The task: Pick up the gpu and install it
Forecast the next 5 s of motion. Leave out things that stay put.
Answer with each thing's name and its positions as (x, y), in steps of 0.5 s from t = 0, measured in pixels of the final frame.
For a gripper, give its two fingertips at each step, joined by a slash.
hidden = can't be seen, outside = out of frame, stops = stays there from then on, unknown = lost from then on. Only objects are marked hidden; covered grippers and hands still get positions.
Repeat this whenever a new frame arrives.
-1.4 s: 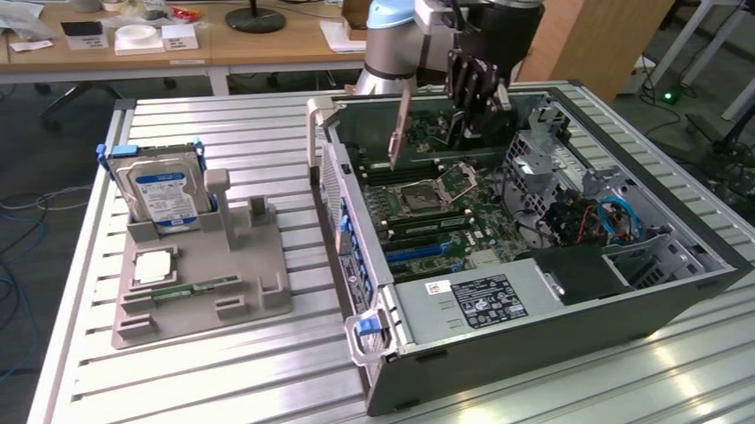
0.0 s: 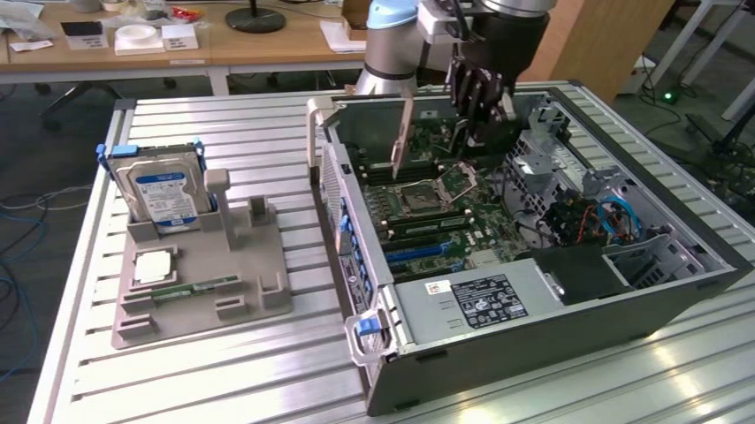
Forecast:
graphics card with metal bracket: (455, 134) (454, 137) (452, 140) (451, 143) (450, 145) (450, 147) (450, 149) (449, 152) (447, 154) (445, 157) (443, 160)
gripper: (459, 147)/(464, 156) (458, 150)/(463, 159) (455, 152)/(460, 162) (451, 154)/(457, 164) (450, 157)/(455, 166) (451, 159)/(456, 169) (451, 161)/(456, 171) (450, 163)/(455, 173) (447, 165)/(452, 175) stops

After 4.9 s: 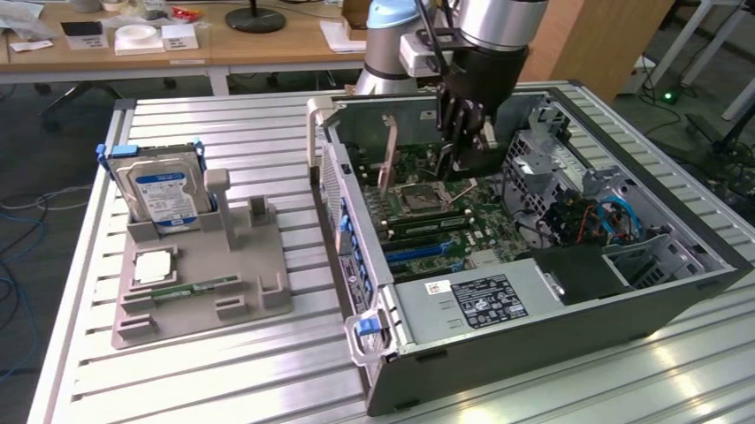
graphics card with metal bracket: (444, 159) (443, 162) (442, 166) (442, 169) (441, 172) (441, 176) (440, 181) (439, 184) (438, 187) stops
gripper: (445, 169)/(450, 179) (445, 172)/(450, 182) (446, 176)/(451, 186) (445, 179)/(450, 189) (444, 183)/(449, 192) (443, 186)/(448, 196) (441, 190)/(446, 200) (440, 193)/(445, 202) (440, 195)/(444, 205) stops

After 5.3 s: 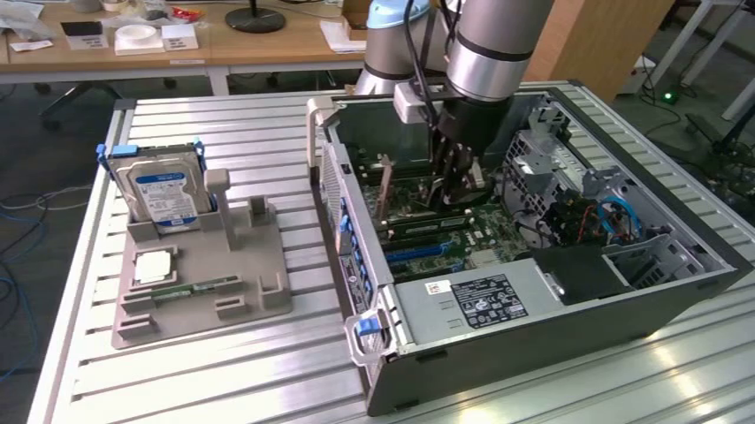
gripper: (437, 201)/(441, 210) (437, 201)/(441, 211) (437, 201)/(441, 211) (437, 202)/(441, 211) (438, 202)/(443, 212) (438, 202)/(443, 212) (437, 206)/(441, 216) (436, 209)/(441, 219) (433, 211)/(437, 221) stops

